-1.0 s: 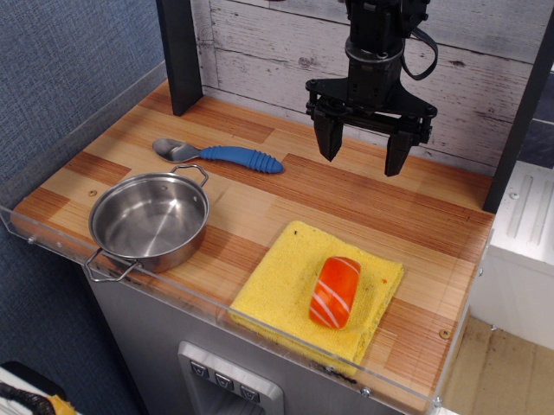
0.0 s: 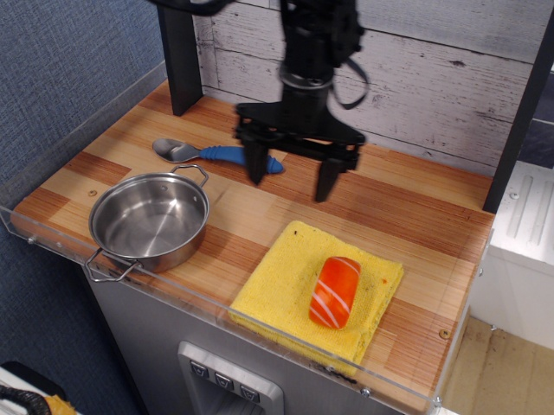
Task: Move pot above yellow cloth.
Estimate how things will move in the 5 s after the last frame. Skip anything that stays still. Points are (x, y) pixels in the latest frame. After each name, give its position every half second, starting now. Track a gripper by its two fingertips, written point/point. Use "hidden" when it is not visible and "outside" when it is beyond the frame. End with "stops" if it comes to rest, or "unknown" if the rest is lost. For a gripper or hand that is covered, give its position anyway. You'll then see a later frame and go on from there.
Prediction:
steel pot with two handles: (149, 223) (149, 223) (149, 223) (149, 223) (142, 220) (149, 207) (190, 174) (280, 162) (338, 169) (352, 178) (356, 182)
black robot gripper: (256, 184)/(320, 201) (205, 203)/(270, 215) (175, 225)/(239, 229) (181, 237)/(222, 240) (189, 233)/(207, 239) (194, 218)/(209, 224) (233, 188)/(247, 195) (322, 178)/(335, 185) (380, 188)/(395, 195) (391, 196)/(407, 205) (392, 201)/(419, 207)

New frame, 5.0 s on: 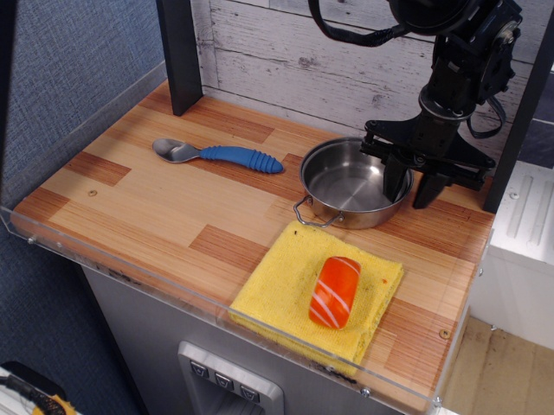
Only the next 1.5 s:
black robot gripper: (392, 201)/(419, 207) (366, 175)/(430, 190) (327, 149)/(395, 168) (225, 164)/(296, 174)

